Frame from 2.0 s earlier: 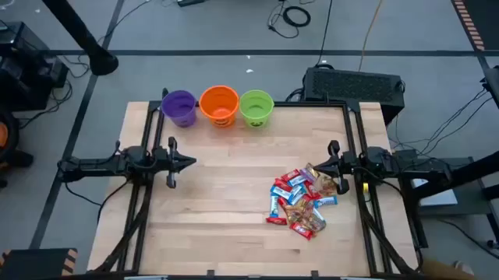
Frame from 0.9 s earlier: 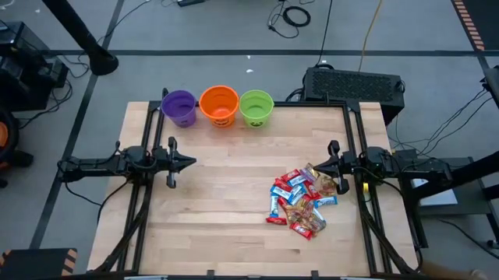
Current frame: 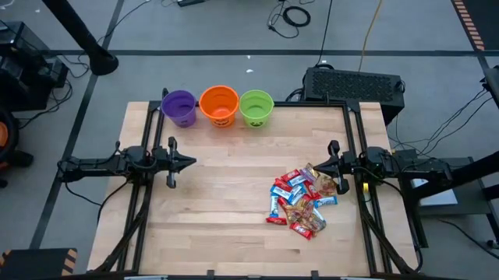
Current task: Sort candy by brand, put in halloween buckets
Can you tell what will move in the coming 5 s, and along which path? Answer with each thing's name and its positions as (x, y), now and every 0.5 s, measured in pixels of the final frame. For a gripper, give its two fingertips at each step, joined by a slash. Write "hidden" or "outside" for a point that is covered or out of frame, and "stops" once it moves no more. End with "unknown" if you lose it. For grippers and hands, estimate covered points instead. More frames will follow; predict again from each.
robot's left gripper: (197, 161)/(197, 162) (197, 161)/(197, 162) (197, 161)/(197, 162) (197, 161)/(197, 162) (197, 161)/(197, 162) (197, 161)/(197, 162) (196, 160)/(196, 162) (182, 140)/(182, 142) (186, 123)/(186, 125) (231, 162)/(231, 163) (238, 163)/(238, 164)
robot's right gripper: (313, 168)/(313, 168) (313, 168)/(313, 168) (313, 168)/(313, 168) (313, 168)/(313, 168) (313, 168)/(313, 168) (313, 168)/(313, 168) (313, 168)/(313, 168) (313, 165)/(313, 165) (313, 163)/(313, 163) (312, 163)/(312, 163) (337, 139)/(337, 139)

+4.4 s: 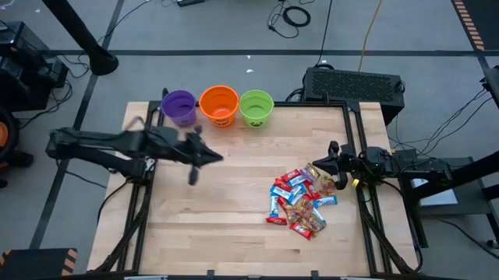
red KitKat candy bar: (276, 221) (276, 221) (276, 221) (276, 221) (276, 221) (276, 221) (276, 221) (276, 221) (276, 221) (276, 213) (279, 176)
robot's left gripper: (226, 159)/(226, 160) (238, 163)/(238, 165) (239, 159)/(239, 160) (235, 165)/(235, 166) (235, 164)/(235, 165) (234, 164)/(234, 165) (234, 164)/(234, 165) (234, 163)/(234, 164) (234, 163)/(234, 164) (234, 163)/(234, 164) (234, 158)/(234, 159)
robot's right gripper: (312, 164)/(312, 164) (339, 141)/(339, 141) (308, 155)/(308, 155) (286, 169)/(286, 169) (280, 171)/(280, 171) (289, 208)/(289, 205) (289, 226)/(289, 219) (286, 223)/(287, 217) (283, 221)/(284, 219) (277, 218)/(277, 218) (278, 175)/(278, 175)

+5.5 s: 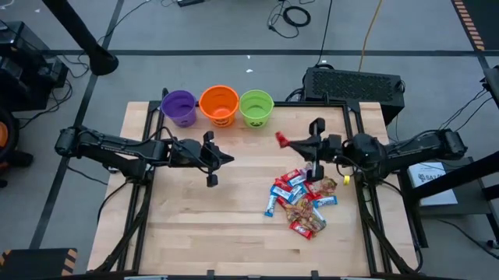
red KitKat candy bar: (281, 139) (285, 131) (282, 133) (274, 148) (281, 126) (272, 86) (265, 98) (257, 111) stops
robot's left gripper: (234, 158)/(234, 160) (234, 158)/(234, 160) (234, 157)/(234, 159) (234, 157)/(234, 159) (235, 156)/(235, 158) (236, 151)/(236, 152) (236, 146)/(236, 147) (236, 148)/(236, 149) (248, 159)/(249, 160) (254, 174)/(254, 175) (262, 196)/(262, 197)
robot's right gripper: (290, 142)/(290, 142) (292, 135)/(292, 135) (290, 137)/(290, 137) (283, 149)/(283, 149) (289, 127)/(289, 127) (276, 94)/(276, 94) (261, 101)/(264, 99) (279, 144)/(281, 136) (283, 174)/(283, 166) (288, 179)/(288, 173) (285, 180)/(286, 177)

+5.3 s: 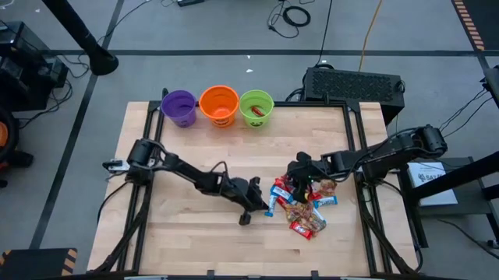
blue Almond Joy candy bar: (271, 205) (271, 205) (273, 205) (274, 205) (272, 206) (265, 208) (264, 208) (264, 206) (262, 202) (253, 187) (254, 188)
robot's left gripper: (269, 210)/(269, 211) (263, 209)/(264, 214) (266, 205)/(268, 215) (263, 191)/(265, 201) (263, 203)/(264, 213) (255, 200)/(255, 210) (247, 198)/(248, 208) (257, 214)/(259, 224) (249, 194)/(252, 203) (240, 182)/(241, 192) (247, 181)/(245, 190)
robot's right gripper: (286, 184)/(286, 180) (287, 185)/(288, 181) (287, 185)/(288, 181) (282, 197)/(283, 194) (276, 210)/(276, 207) (270, 210)/(270, 206) (269, 212)/(269, 209) (269, 218)/(268, 214) (267, 218)/(266, 215) (269, 216)/(268, 213) (266, 195)/(266, 191)

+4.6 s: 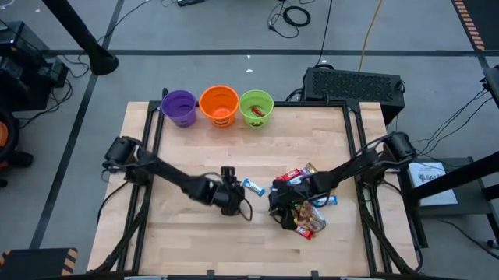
blue Almond Joy candy bar: (253, 187) (254, 188) (255, 189) (255, 190) (258, 191) (261, 192) (263, 193) (263, 194) (263, 195) (267, 179) (270, 164)
gold wrapped candy: (292, 214) (292, 214) (292, 214) (292, 214) (292, 214) (292, 214) (289, 217) (284, 220) stops
robot's left gripper: (240, 182)/(240, 191) (247, 184)/(244, 193) (248, 187)/(246, 196) (246, 183)/(245, 192) (250, 188)/(249, 191) (251, 189)/(251, 189) (251, 189)/(251, 189) (250, 190)/(249, 191) (249, 185)/(249, 186) (247, 163)/(247, 164) (245, 163)/(247, 170)
robot's right gripper: (270, 214)/(269, 210) (266, 195)/(266, 191) (267, 196)/(268, 192) (267, 197)/(267, 193) (267, 197)/(267, 193) (268, 194)/(268, 190) (272, 199)/(273, 189) (273, 196)/(274, 190) (274, 194)/(274, 194) (271, 178)/(271, 178) (282, 155)/(282, 155)

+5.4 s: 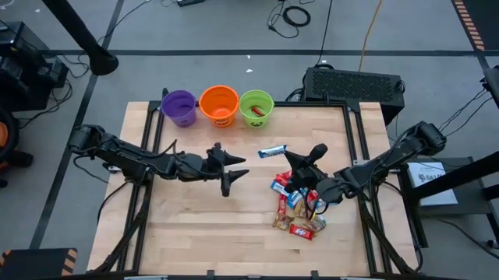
blue Almond Joy candy bar: (272, 152) (269, 155) (269, 156) (269, 156) (269, 155) (269, 155) (270, 155) (270, 156) (260, 130) (245, 109) (253, 117)
robot's left gripper: (246, 160)/(249, 171) (251, 149)/(252, 160) (257, 151)/(257, 162) (257, 153)/(257, 158) (257, 154)/(257, 158) (258, 153)/(258, 159) (259, 157)/(259, 158) (258, 157)/(258, 157) (246, 127)/(246, 127) (232, 120)/(232, 120) (244, 122)/(244, 122)
robot's right gripper: (285, 151)/(285, 151) (283, 154)/(283, 154) (282, 155)/(282, 155) (282, 155)/(282, 155) (282, 155)/(282, 155) (282, 154)/(282, 154) (282, 153)/(282, 153) (281, 156)/(283, 152) (286, 159)/(294, 147) (281, 163)/(285, 152) (279, 159)/(284, 149)

